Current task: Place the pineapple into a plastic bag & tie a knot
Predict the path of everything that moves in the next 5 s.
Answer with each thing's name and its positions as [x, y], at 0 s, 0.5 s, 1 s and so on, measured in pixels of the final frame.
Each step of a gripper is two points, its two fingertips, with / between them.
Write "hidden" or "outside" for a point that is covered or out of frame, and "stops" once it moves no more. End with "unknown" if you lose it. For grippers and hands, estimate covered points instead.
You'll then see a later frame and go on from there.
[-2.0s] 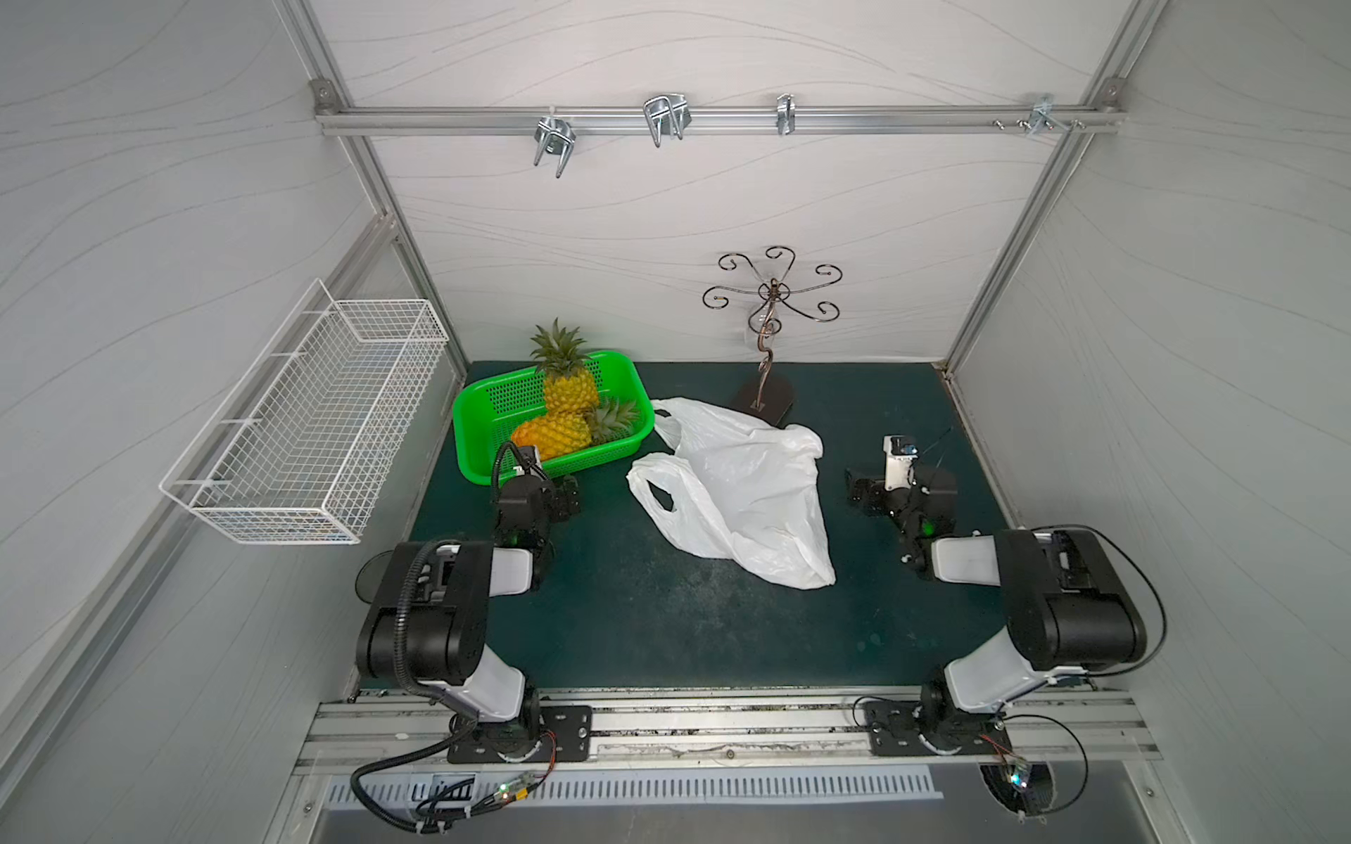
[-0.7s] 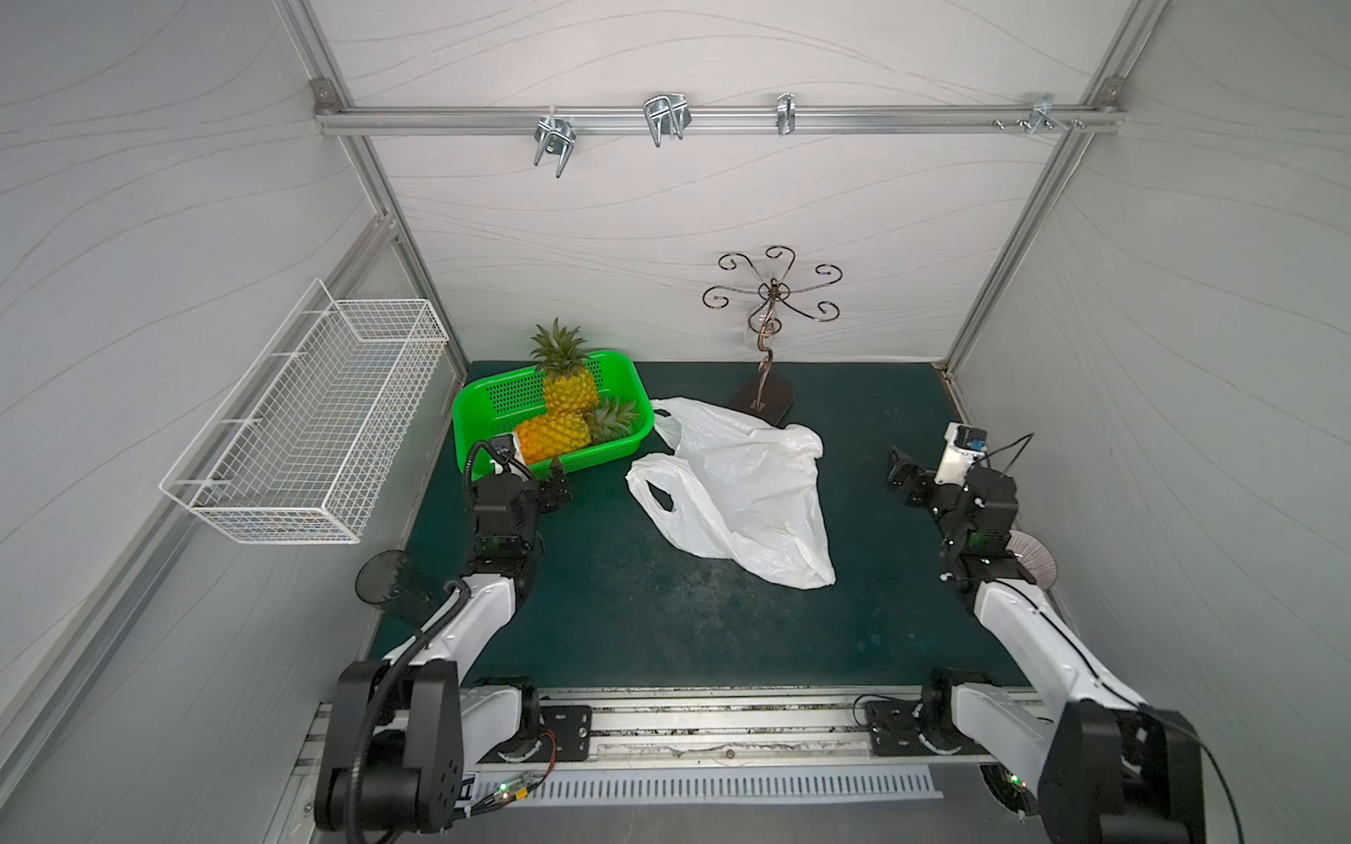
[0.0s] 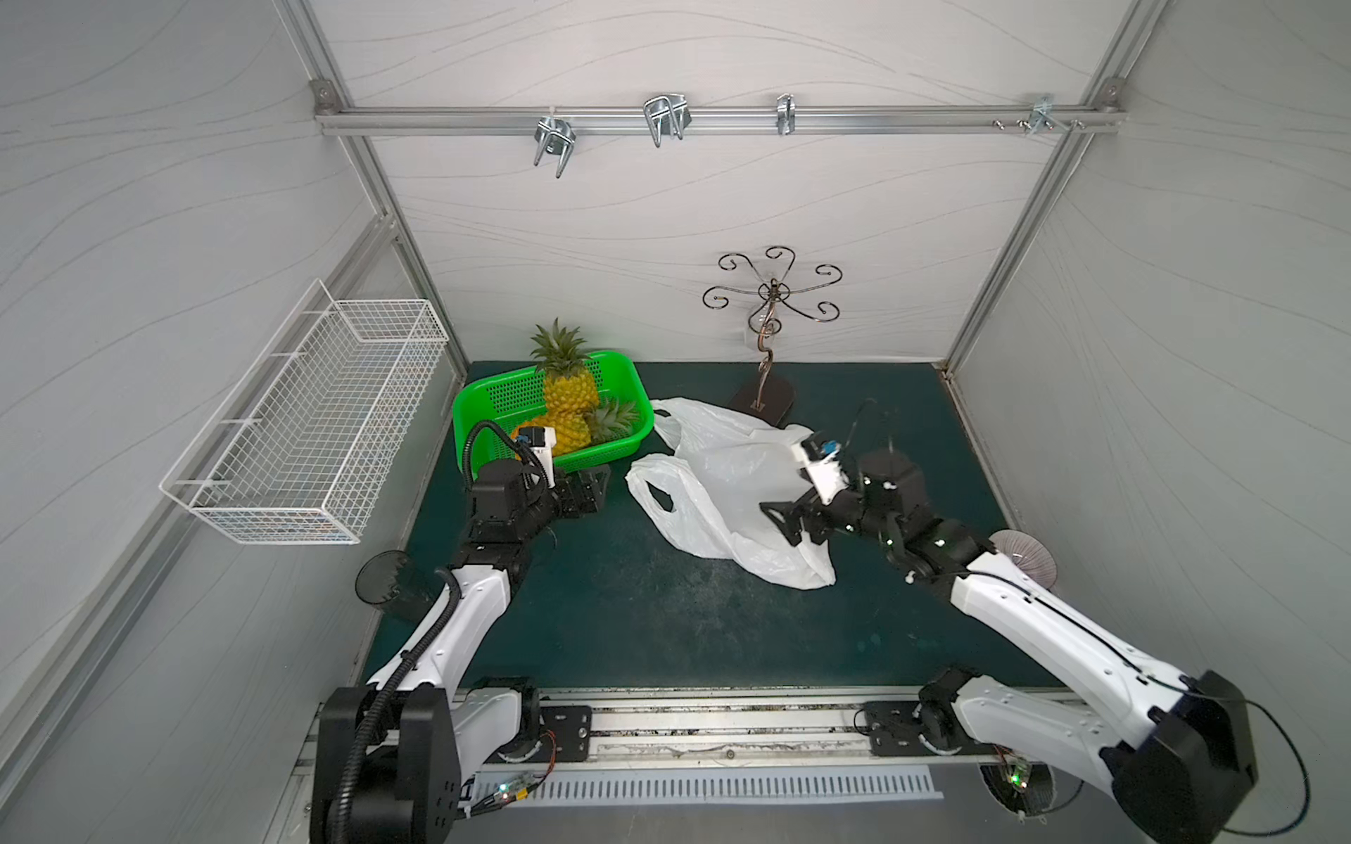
white plastic bag: [737, 492] [737, 492] [739, 487] [750, 491] [762, 495] [771, 497] [775, 496] [779, 502] [789, 516] stops
robot's left gripper: [566, 470]/[608, 468] [598, 466]/[636, 475] [598, 467]/[635, 475] [617, 477]/[649, 487] [617, 483]/[652, 490] [559, 529]/[601, 504] [545, 567]/[586, 533] [551, 549]/[590, 524] [606, 533]/[649, 539] [641, 524]/[672, 540] [670, 518]/[670, 518]
robot's right gripper: [762, 506]/[799, 474] [720, 560]/[743, 524] [735, 535]/[735, 534] [789, 547]/[789, 547] [786, 548]/[803, 517] [707, 581]/[729, 552] [695, 555]/[720, 530] [724, 556]/[724, 555] [770, 576]/[770, 576] [777, 582]/[777, 582] [785, 568]/[786, 568]

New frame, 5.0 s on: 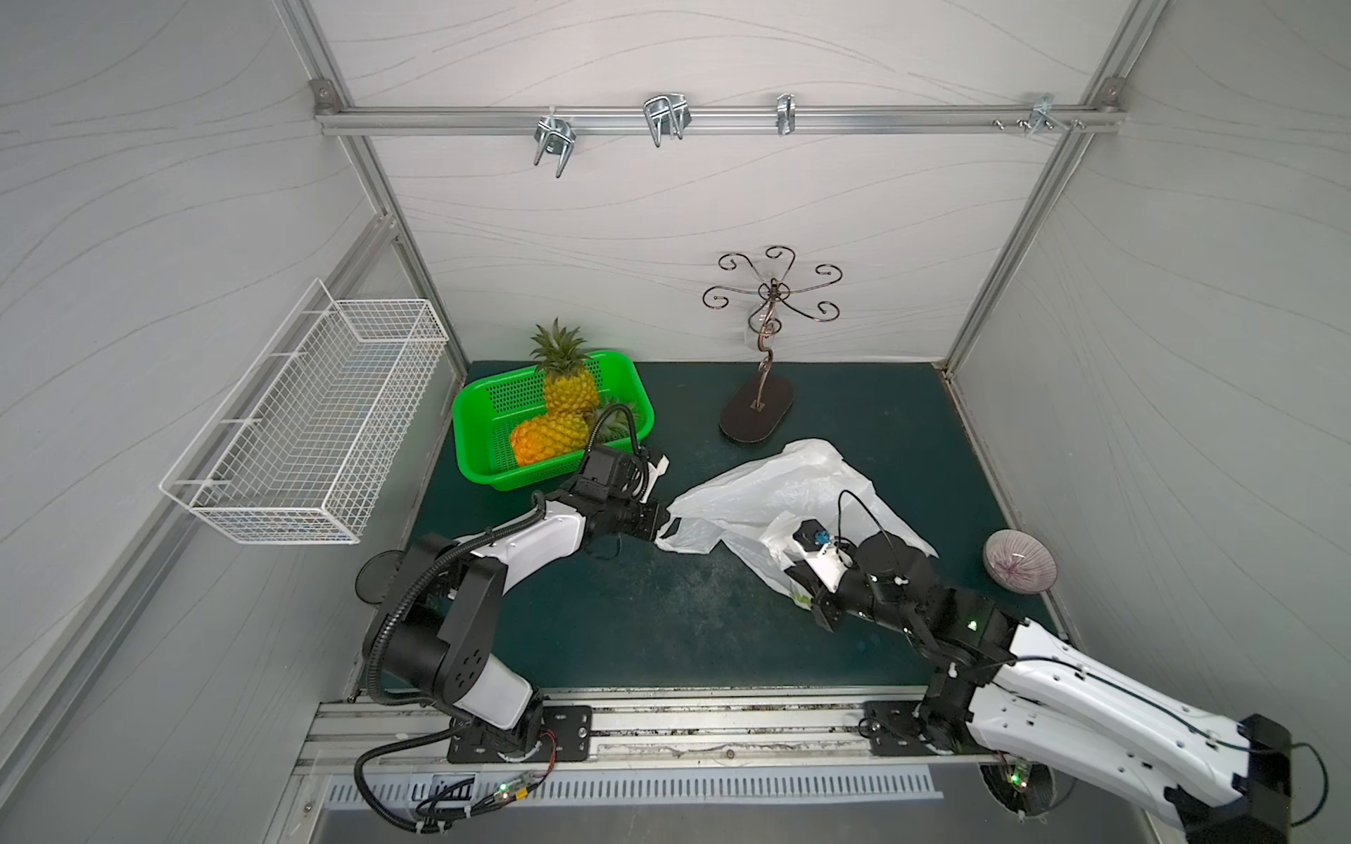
white plastic bag: [796, 519] [805, 507] [805, 521] [806, 524] [806, 523] [796, 511] [762, 469] [762, 472] [765, 474] [757, 485] [745, 496]
robot's left gripper: [670, 518]/[670, 518] [685, 494]/[685, 494] [680, 503]/[680, 503] [680, 503]/[680, 503] [680, 502]/[680, 502] [679, 498]/[679, 498] [679, 508]/[679, 508] [694, 514]/[694, 514] [697, 510]/[697, 510] [692, 507]/[692, 507] [652, 511]/[702, 509]
robot's right gripper: [785, 569]/[786, 568] [791, 559]/[805, 547] [838, 540]/[875, 515] [752, 548]/[778, 515] [720, 564]/[747, 537] [717, 579]/[752, 559] [771, 495]/[817, 482] [754, 526]/[785, 494] [754, 525]/[773, 478] [764, 483]/[767, 475] [747, 447]/[747, 447]

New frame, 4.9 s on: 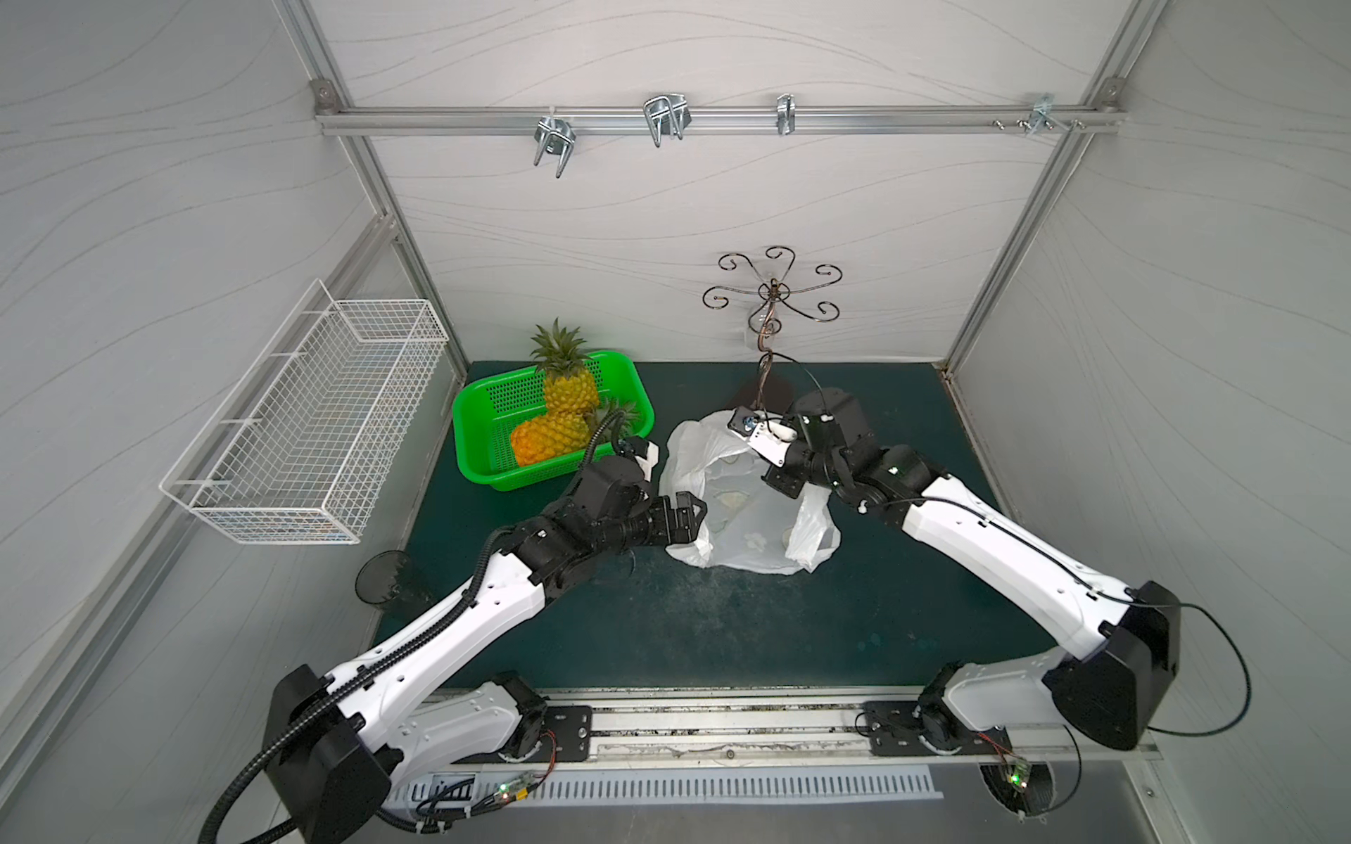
white plastic bag: [747, 496] [737, 496] [741, 498] [746, 503] [759, 504] [768, 502] [775, 496] [781, 492] [774, 488] stops
robot's left gripper: [656, 510]/[705, 507] [637, 512]/[692, 517] [645, 535]/[698, 544] [642, 534]/[674, 540] [682, 519]/[683, 519] [693, 521]/[694, 521] [697, 526]/[697, 526] [710, 528]/[733, 535] [624, 430]/[679, 440] [593, 438]/[631, 450] [598, 435]/[633, 460]
robot's right gripper: [752, 448]/[753, 447] [739, 448]/[739, 447] [729, 454]/[730, 453] [728, 465]/[728, 464] [772, 498]/[810, 473] [805, 603]/[857, 580] [820, 579]/[837, 576] [831, 560]/[832, 560] [814, 558]/[820, 558] [810, 551]/[852, 530] [798, 540]/[841, 510]

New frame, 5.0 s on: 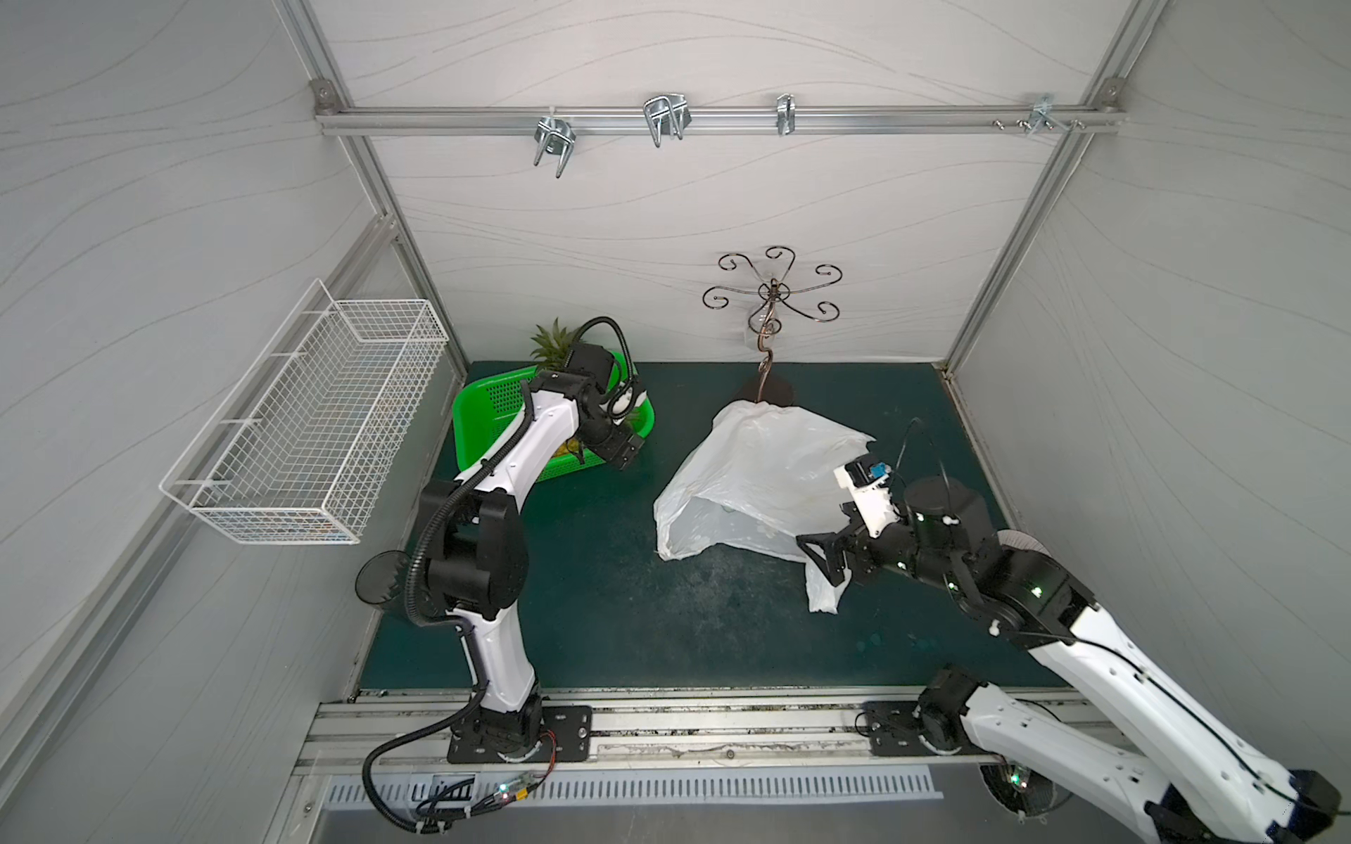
yellow pineapple: [566, 373] [566, 373] [578, 399] [578, 418] [578, 426] [578, 426] [578, 426] [578, 426] [578, 426] [578, 426] [598, 417]
orange-yellow pineapple: [570, 433] [570, 433] [578, 462] [574, 483] stops
green plastic basket: [553, 420] [553, 420] [561, 445] [558, 462] stops
robot's left gripper: [598, 435]/[633, 460] [597, 448]/[619, 463] [598, 484]/[617, 492] [583, 502]/[619, 513] [537, 416]/[594, 415] [525, 364]/[581, 357] [542, 391]/[593, 387] [557, 400]/[589, 399] [570, 396]/[578, 396] [569, 397]/[576, 396] [566, 377]/[573, 375]
robot's right gripper: [798, 540]/[841, 510] [794, 543]/[831, 509] [805, 550]/[843, 515] [806, 554]/[844, 523] [807, 549]/[847, 521] [801, 545]/[842, 519] [798, 542]/[839, 517] [800, 540]/[843, 516] [818, 540]/[869, 523] [805, 577]/[853, 571] [807, 571]/[814, 571]

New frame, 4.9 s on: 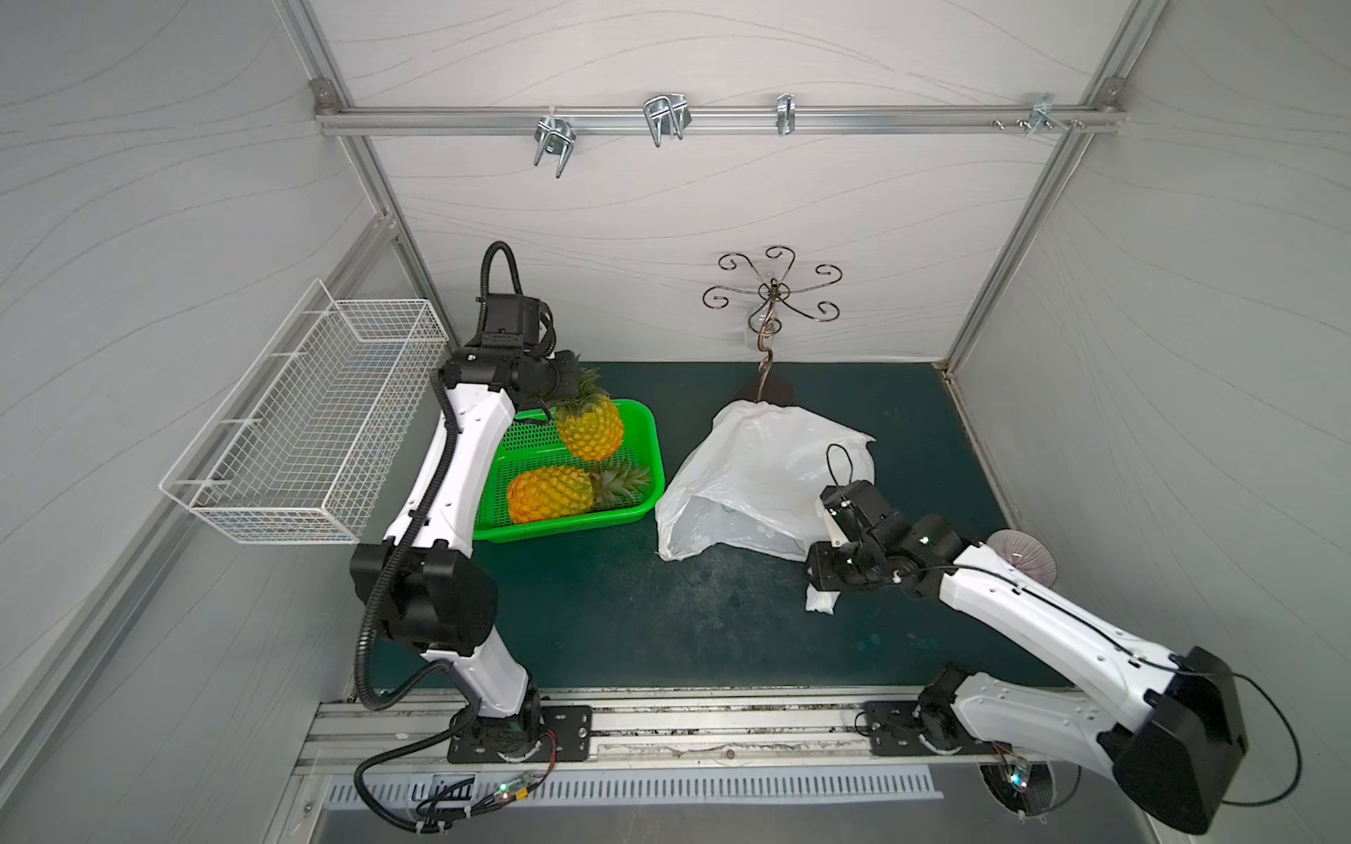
white plastic bag: [768, 485] [763, 484] [757, 480] [747, 482] [743, 490] [747, 494] [766, 512] [780, 520] [775, 491] [803, 506] [800, 514]
yellow pineapple: [585, 416] [650, 423] [683, 463] [727, 522] [728, 492] [733, 494] [748, 511] [759, 519] [755, 491] [776, 496] [773, 522]
robot's left gripper: [566, 380]/[573, 379] [606, 382]/[613, 381] [627, 416]/[632, 416] [701, 490]/[705, 493] [701, 464]/[706, 468] [709, 467]/[713, 471] [734, 486]/[737, 491] [753, 507]/[755, 513] [749, 468]/[753, 473] [776, 474]/[781, 480] [777, 487]/[790, 532]
robot's right gripper: [803, 573]/[822, 573] [797, 542]/[798, 542] [792, 513]/[793, 513] [784, 502]/[785, 502] [783, 502]/[783, 503] [779, 493]/[779, 494] [779, 473]/[779, 473] [778, 463]/[778, 464] [785, 484]/[786, 485] stops

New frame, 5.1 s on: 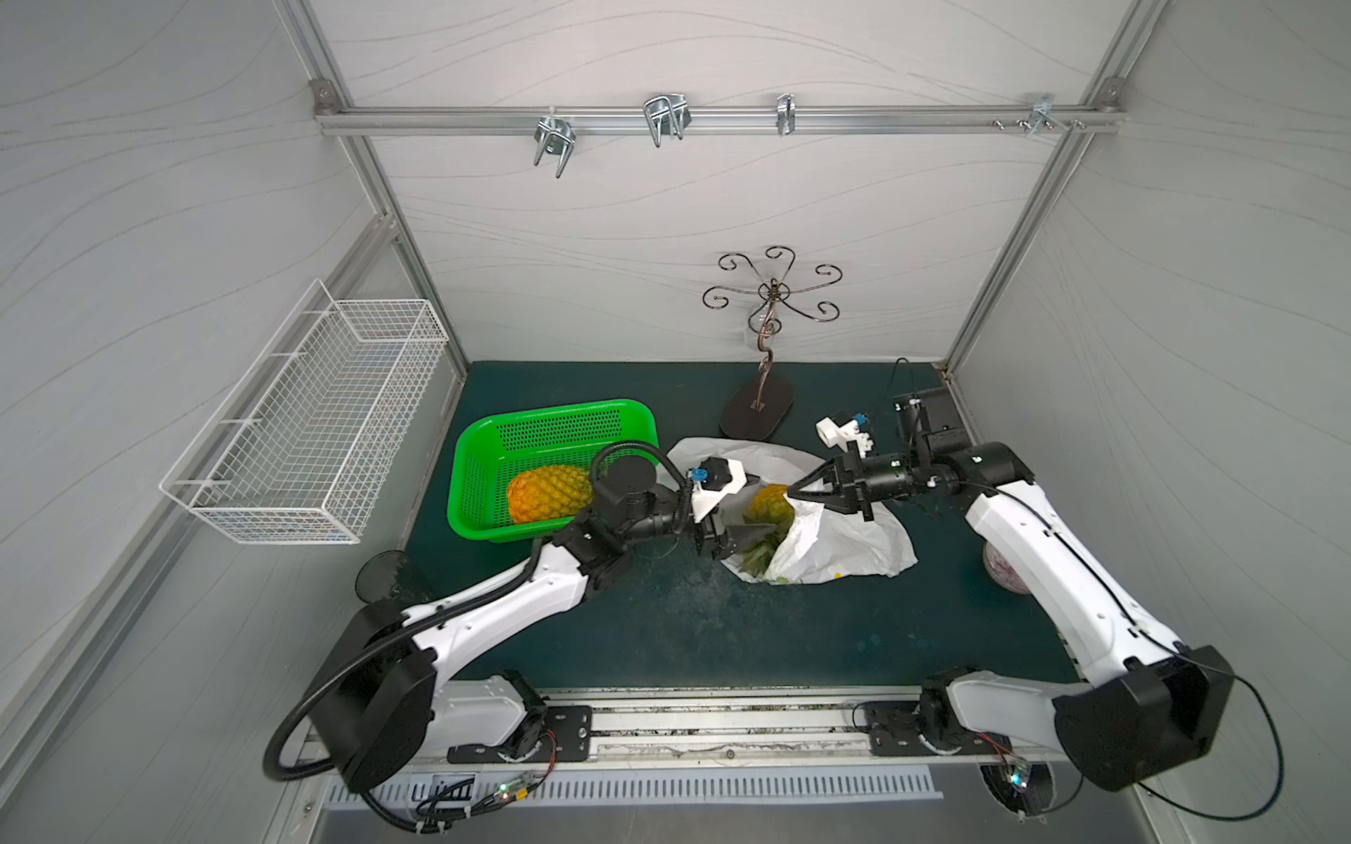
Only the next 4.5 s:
white plastic bag: [798, 515] [760, 525] [760, 525] [760, 525] [760, 525] [759, 513] [768, 498] [798, 498] [813, 476] [813, 479]
yellow pineapple: [770, 527] [762, 582] [750, 588] [743, 591] [743, 590] [761, 543] [776, 503] [806, 503] [819, 486] [805, 499]
robot's left gripper: [760, 481]/[774, 527] [674, 471]/[706, 501] [671, 563]/[704, 578] [665, 623]/[705, 632] [692, 613]/[706, 616] [738, 519]/[739, 519] [757, 415]/[758, 415] [741, 470]/[742, 470] [735, 383]/[735, 382] [717, 436]/[717, 436]
robot's right gripper: [789, 493]/[789, 494] [790, 514]/[790, 514] [792, 526]/[793, 527] [795, 537]/[795, 538] [795, 543]/[795, 544] [807, 508]/[807, 509] [850, 461]/[850, 462] [869, 415]/[869, 415] [899, 418]/[900, 418] [903, 376]/[903, 376]

